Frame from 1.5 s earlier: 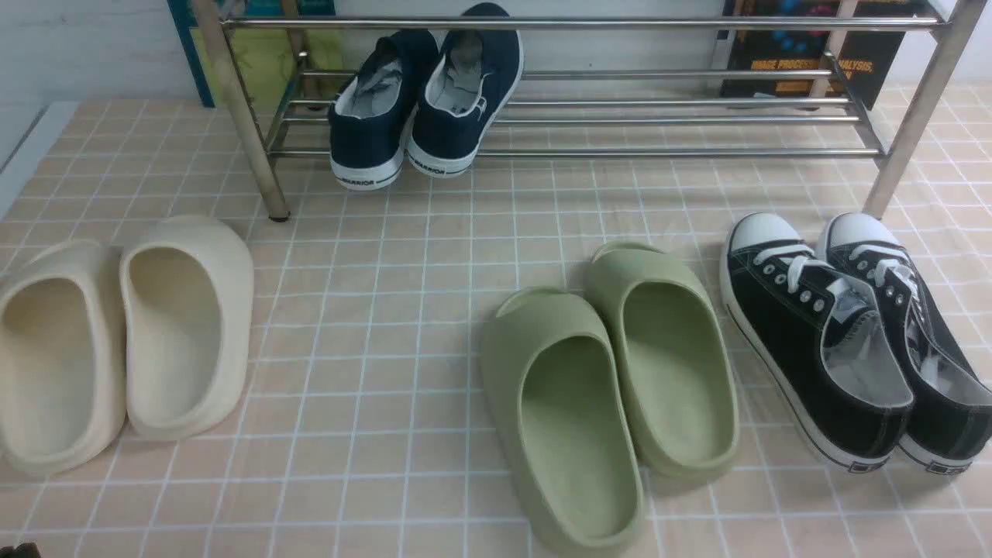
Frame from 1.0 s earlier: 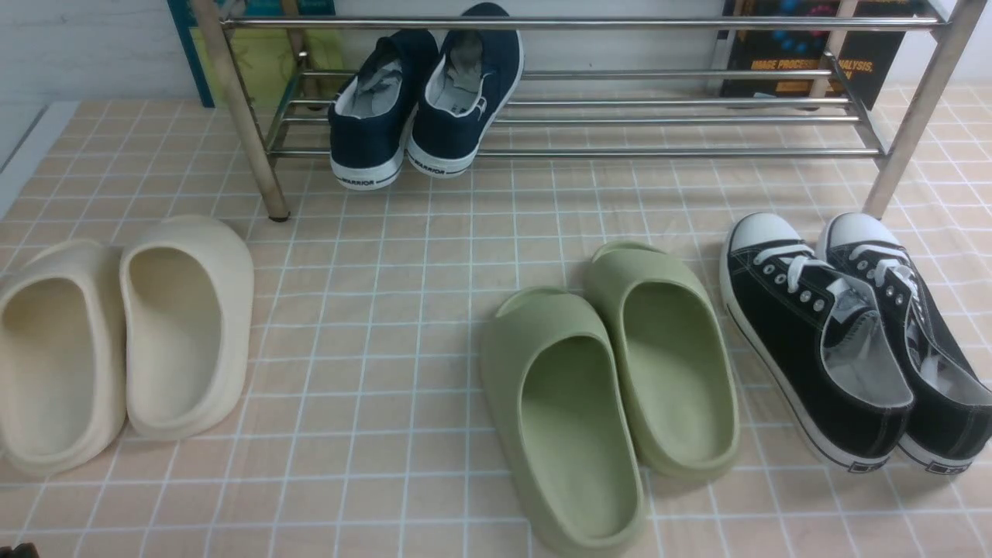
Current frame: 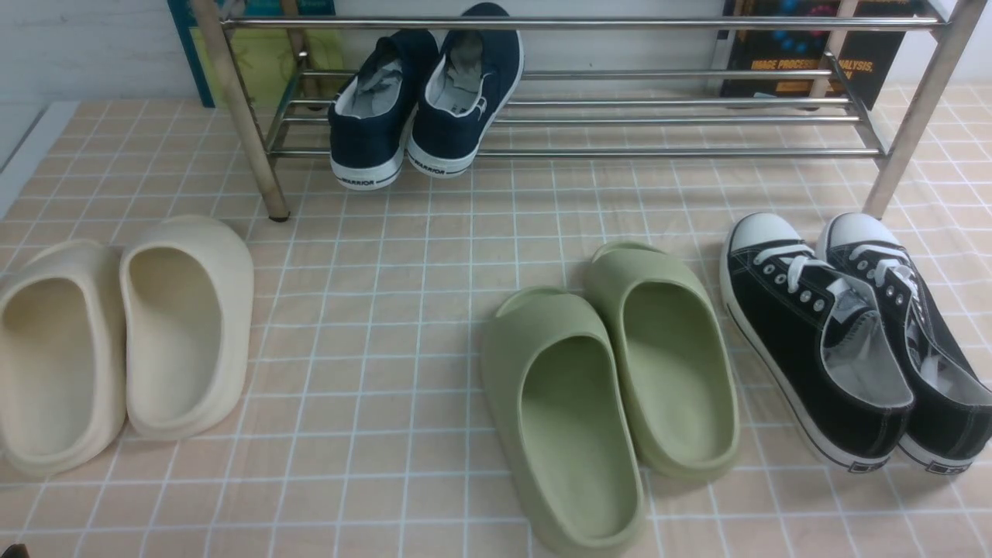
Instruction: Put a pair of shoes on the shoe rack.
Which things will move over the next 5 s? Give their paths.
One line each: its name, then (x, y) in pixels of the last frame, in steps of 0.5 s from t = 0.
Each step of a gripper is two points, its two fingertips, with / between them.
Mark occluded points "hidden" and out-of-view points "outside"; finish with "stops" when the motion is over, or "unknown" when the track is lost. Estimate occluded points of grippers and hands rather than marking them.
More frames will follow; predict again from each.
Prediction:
black canvas sneaker: (817, 341) (817, 341) (817, 341) (817, 341) (817, 341) (817, 341) (816, 299) (816, 246) (786, 175) (711, 108) (699, 115)
robot's right gripper: outside outside outside outside outside (950, 351)/(951, 351) (843, 401)/(868, 385) (824, 416)/(830, 413) (773, 230)/(775, 229) (702, 170)/(706, 168) (691, 136)/(746, 114)

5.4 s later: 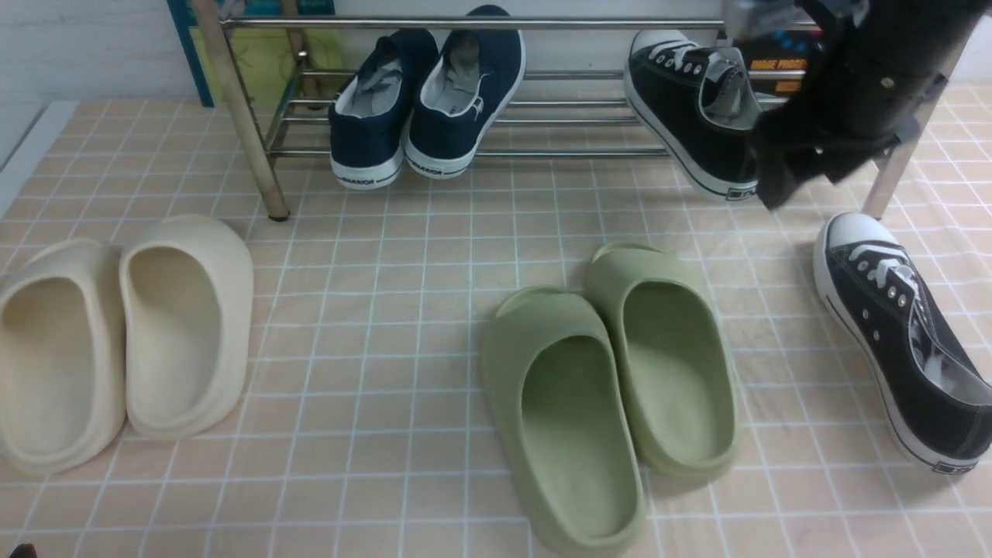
black canvas sneaker: (907, 341) (907, 341) (912, 335) (875, 202) (833, 142) (792, 108) (783, 119) stops
robot's right gripper: (762, 204)/(820, 184) (908, 409)/(969, 397) (912, 419)/(919, 418) (878, 253)/(881, 252) (814, 188)/(816, 187) (778, 162)/(781, 160) (781, 155)/(821, 132) (943, 143)/(963, 136) outside outside outside

